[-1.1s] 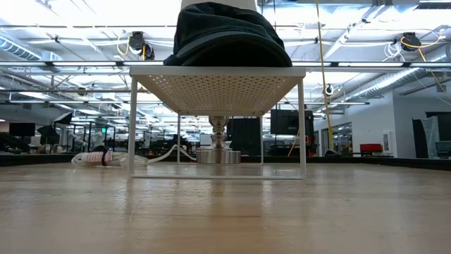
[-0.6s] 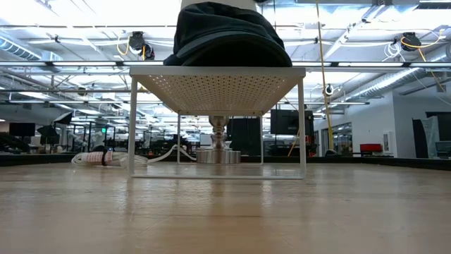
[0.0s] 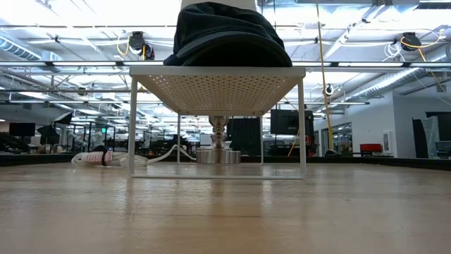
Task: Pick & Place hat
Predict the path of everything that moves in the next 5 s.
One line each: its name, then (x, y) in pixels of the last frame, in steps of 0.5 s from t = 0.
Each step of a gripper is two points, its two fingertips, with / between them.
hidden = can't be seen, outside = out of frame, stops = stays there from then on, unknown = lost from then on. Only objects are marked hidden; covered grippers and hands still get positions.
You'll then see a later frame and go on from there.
dark baseball cap: hidden hidden (227, 1) (222, 8) (222, 15) (223, 25) stops
right gripper: outside outside outside outside (225, 10)/(228, 8) (225, 19)/(228, 17) (229, 22)/(227, 14) (233, 26)/(226, 12) (236, 28)/(225, 10) outside outside

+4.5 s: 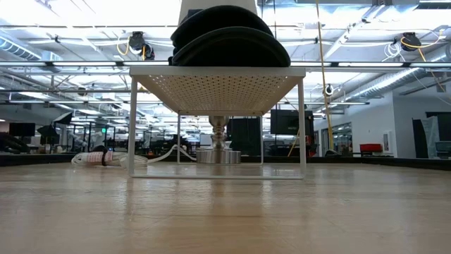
left gripper: outside outside outside (134, 35)/(133, 28) (117, 49)/(114, 42) (109, 40)/(106, 31) (107, 40)/(103, 32) stops
right gripper: outside outside outside (336, 38)/(353, 23) (343, 23)/(352, 7) (350, 29)/(362, 13) (349, 43)/(362, 28) (349, 53)/(362, 37) stops

